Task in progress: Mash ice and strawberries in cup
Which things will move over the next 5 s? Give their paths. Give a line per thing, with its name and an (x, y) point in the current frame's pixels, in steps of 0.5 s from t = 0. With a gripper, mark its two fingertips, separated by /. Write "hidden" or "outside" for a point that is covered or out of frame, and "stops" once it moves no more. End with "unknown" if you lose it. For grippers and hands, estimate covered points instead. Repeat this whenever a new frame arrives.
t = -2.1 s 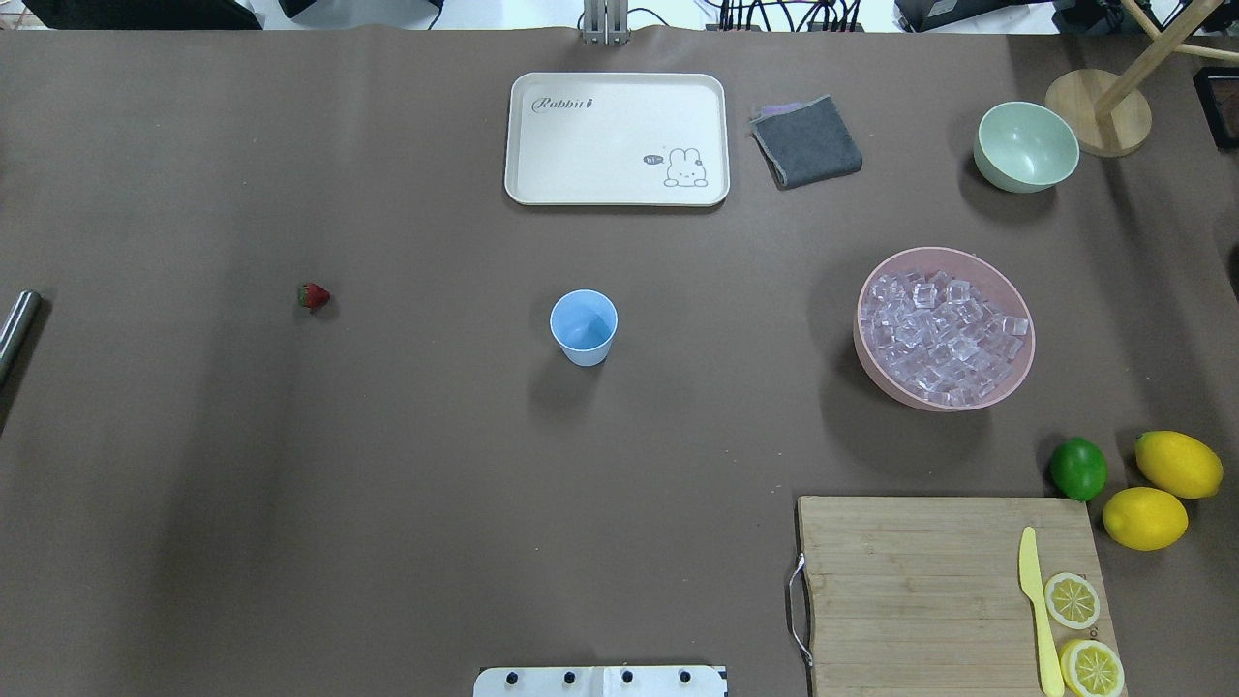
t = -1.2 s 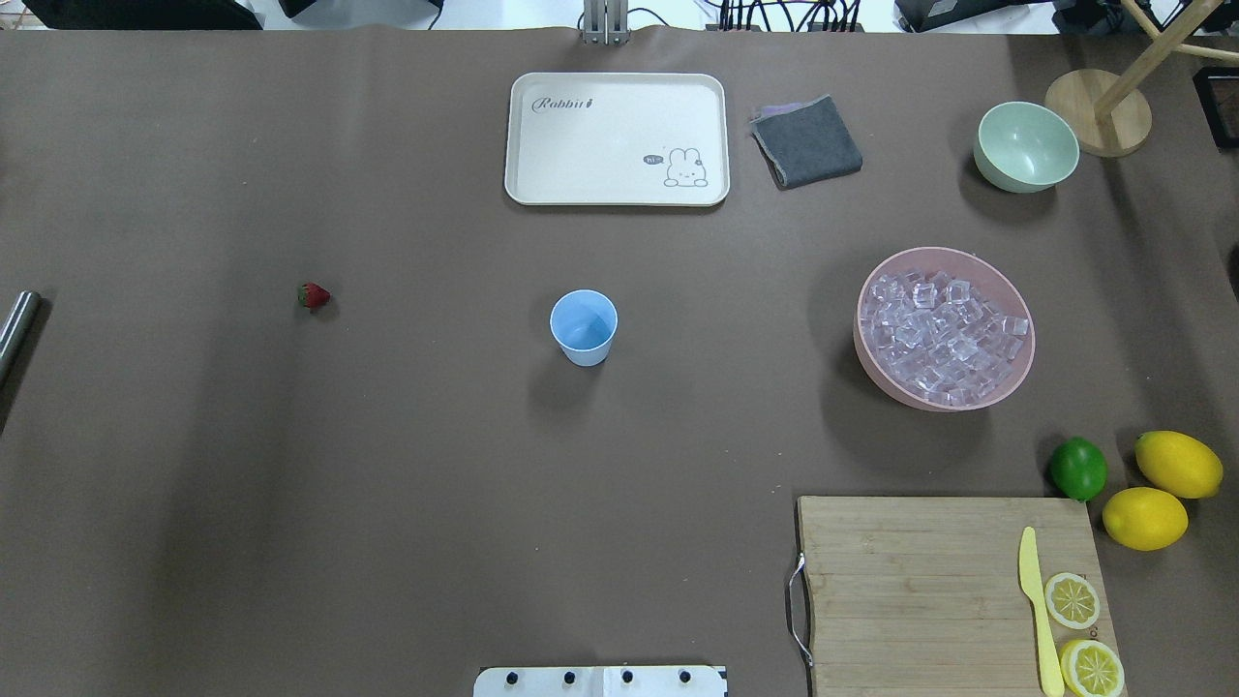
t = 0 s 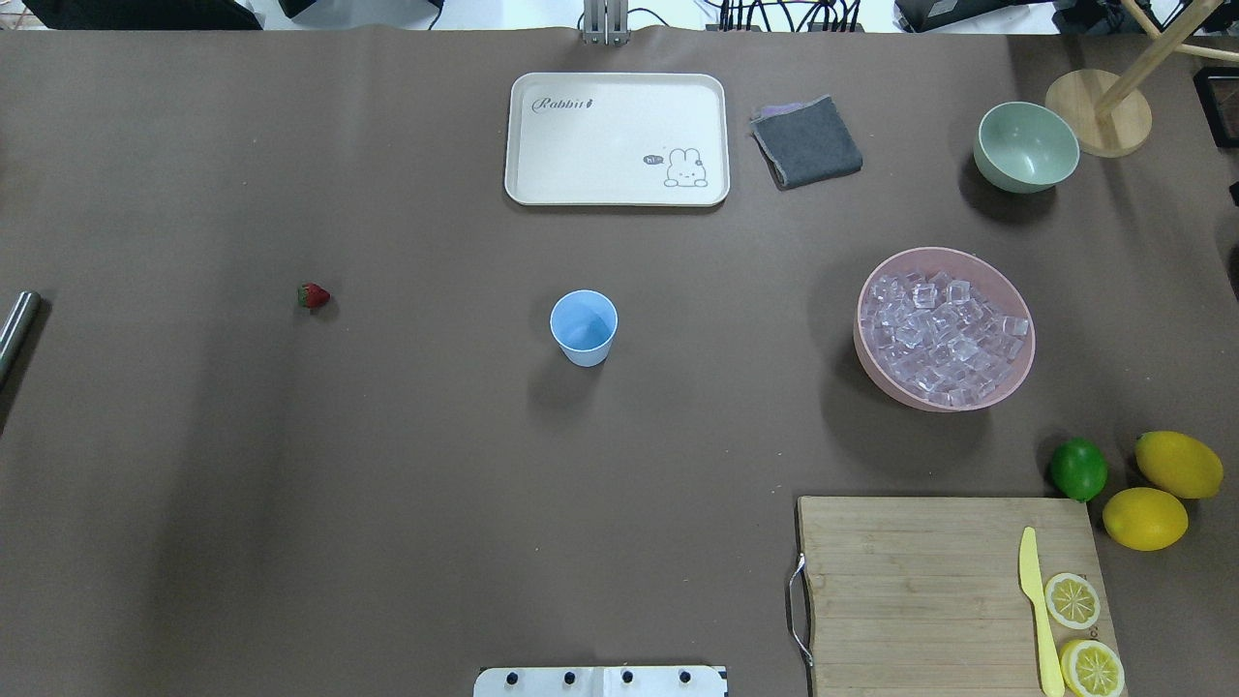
clear ice cube: (962, 348) (962, 348) (962, 348) (962, 348) (962, 348) (962, 348) (937, 336) (888, 313) (829, 306) hidden hidden
robot's right gripper: outside (1051, 234)/(1131, 219) (949, 297)/(1022, 275) (925, 340)/(990, 315) (936, 347)/(991, 324) (942, 349)/(974, 335) (937, 341)/(955, 333) (888, 307)/(907, 300) (757, 298)/(777, 296) (623, 301)/(644, 302) (573, 311)/(593, 313)

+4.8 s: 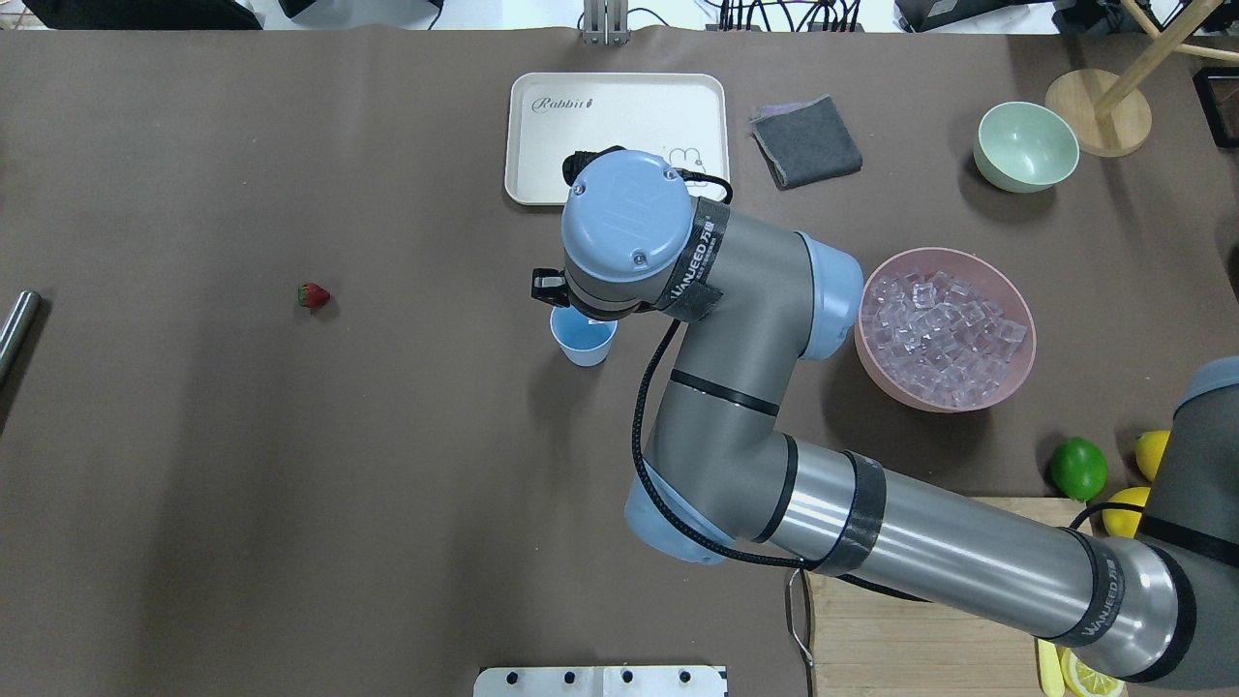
robot's right gripper: (588, 304)/(608, 305) (563, 314)/(585, 316) (576, 296)/(648, 299) (742, 295)/(820, 284) (903, 318)/(978, 295) (942, 351)/(1012, 330) (953, 340)/(1022, 319) (952, 306)/(1030, 286) (941, 272)/(1021, 271) (916, 255)/(987, 268) (919, 258)/(979, 271)

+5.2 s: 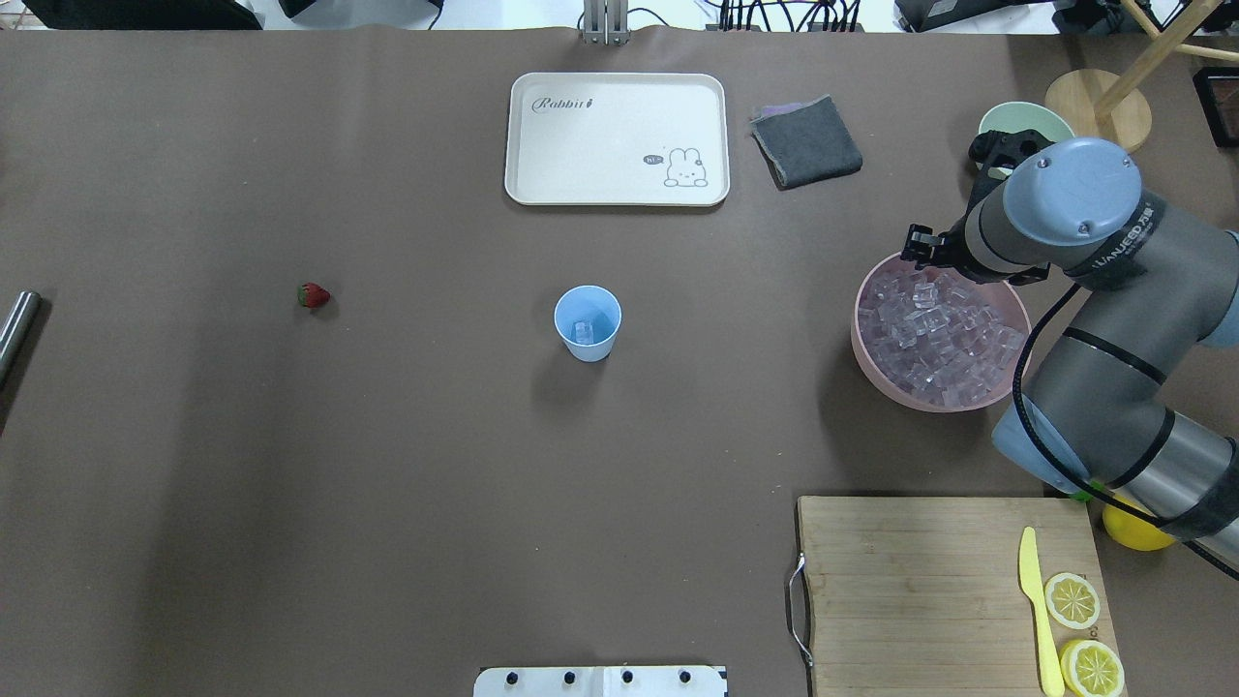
clear ice cube: (953, 292) (951, 293) (953, 297) (954, 301) (949, 301) (895, 293) (774, 290) (705, 292) hidden hidden hidden
robot's right gripper: (921, 261)/(978, 273) (917, 272)/(972, 284) (934, 285)/(980, 294) (946, 293)/(972, 298) (940, 290)/(957, 294) (895, 275)/(913, 278) (769, 279)/(788, 282) (640, 272)/(659, 276) (587, 273)/(604, 278) (577, 297)/(600, 303) (580, 295)/(647, 312)

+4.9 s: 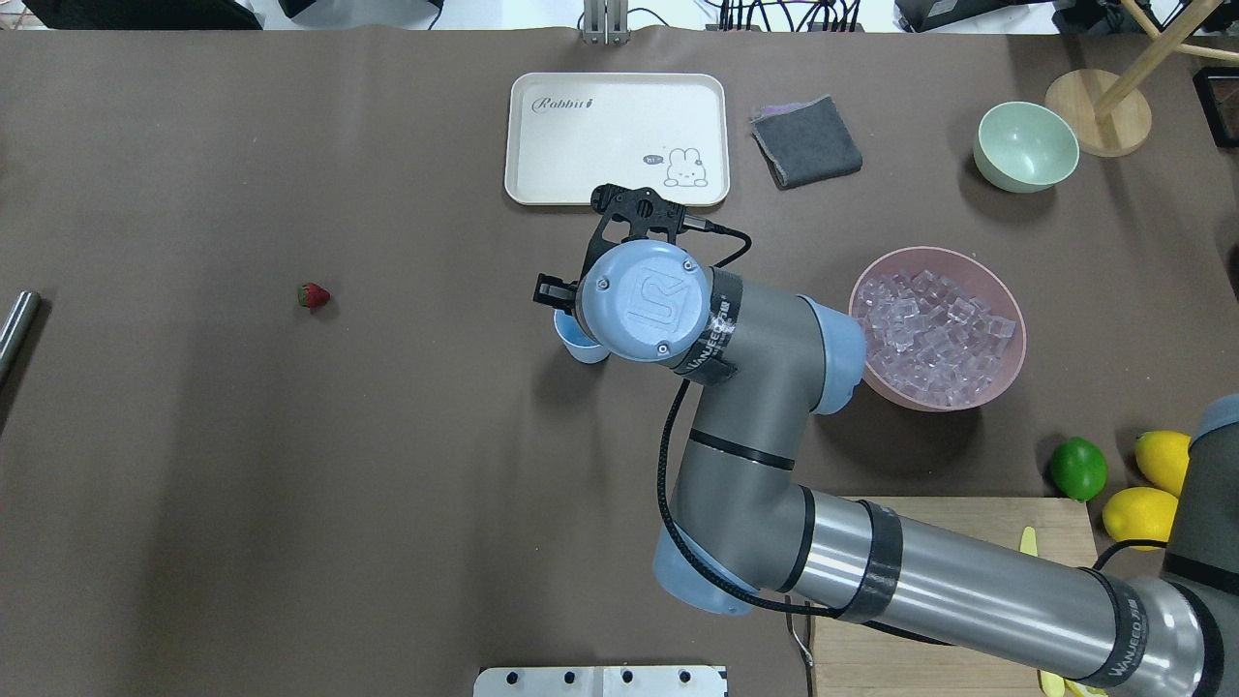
clear ice cube: (902, 325) (902, 325) (902, 325) (902, 325) (902, 325) (902, 325) (899, 322) (865, 310) (823, 300) hidden hidden
robot's right gripper: (571, 297)/(637, 313) (696, 280)/(762, 286) (834, 269)/(895, 256) (882, 274)/(939, 253) (886, 301)/(934, 281) (889, 313)/(923, 299) (888, 313)/(911, 303) (878, 291)/(901, 282) (763, 297)/(788, 294) (611, 311)/(636, 313) (579, 325)/(604, 327)

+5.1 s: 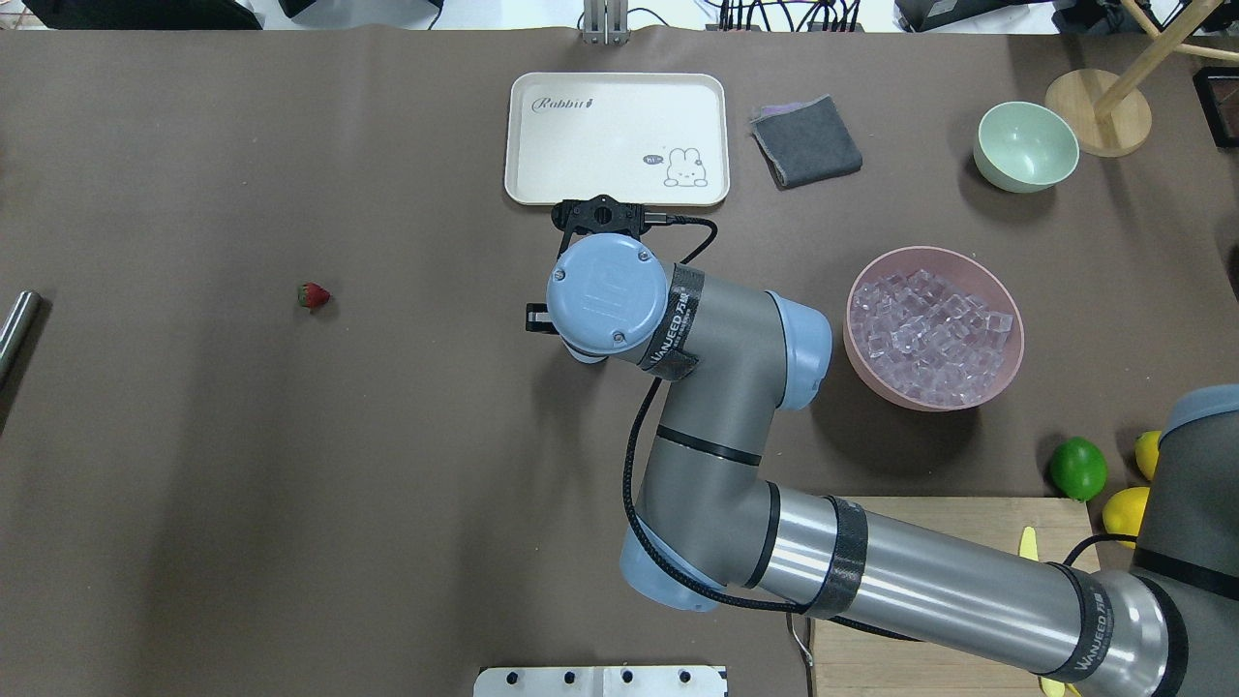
red strawberry: (314, 296) (314, 296) (314, 296) (314, 296) (314, 296) (314, 296) (314, 296) (314, 296) (310, 282) (356, 230) (440, 260)
robot's left gripper: outside outside outside outside/(60, 246) (193, 274)/(262, 275) (281, 294)/(341, 298) (300, 288)/(351, 295) (306, 280)/(341, 286) (310, 267)/(333, 272) (351, 221)/(376, 225) (436, 238)/(464, 237)
robot's right gripper: (580, 325)/(605, 326) (573, 317)/(616, 318) (653, 313)/(729, 307) (842, 272)/(916, 256) (1005, 231)/(1079, 209) (1062, 218)/(1136, 196) (1077, 224)/(1151, 201) stops

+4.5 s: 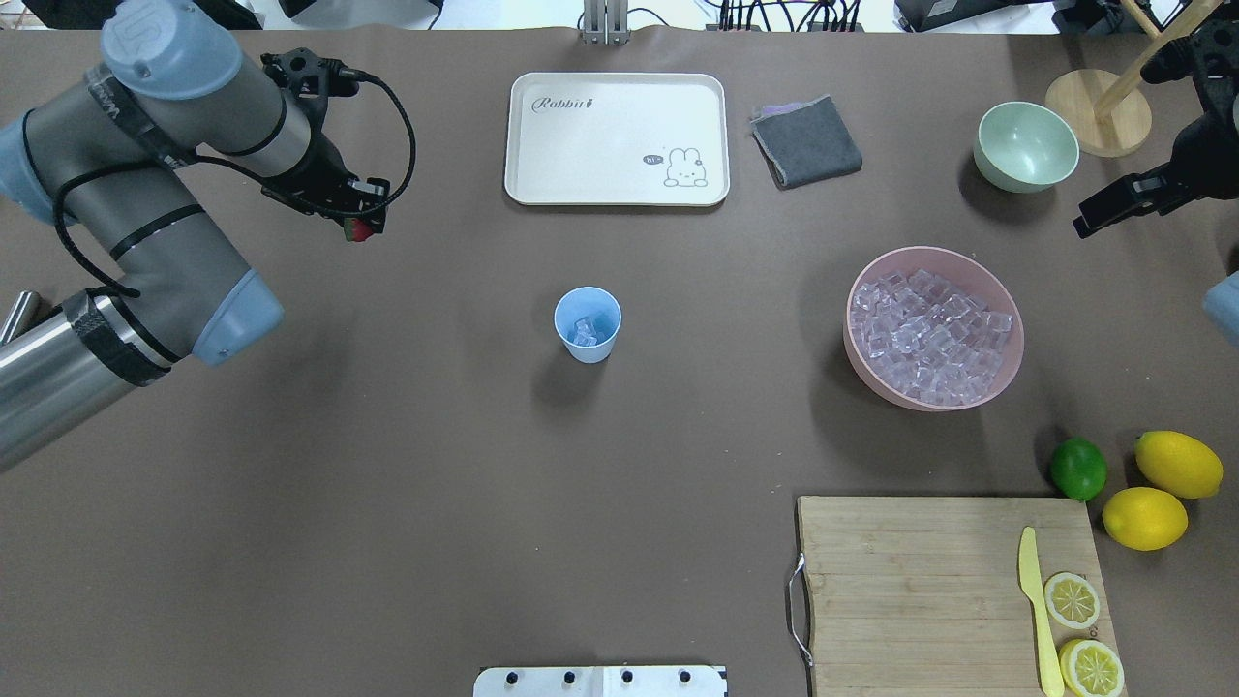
red strawberry: (358, 228) (443, 262) (528, 295) (592, 320) stops
robot's left gripper: (353, 220)/(379, 224) (441, 240)/(469, 239) (557, 304)/(586, 301) (581, 310)/(609, 308) (550, 308)/(610, 303) (399, 263)/(468, 251) (188, 229)/(257, 228) (67, 230)/(132, 233) outside/(62, 250) outside/(46, 282) (2, 297)/(52, 303)
robot's right gripper: (1081, 228)/(1155, 206) (1080, 228)/(1154, 206) (1077, 226)/(1151, 204) (1078, 225)/(1152, 203) (1085, 222)/(1159, 201) (1120, 214)/(1192, 194) (1221, 203)/outside outside outside stops

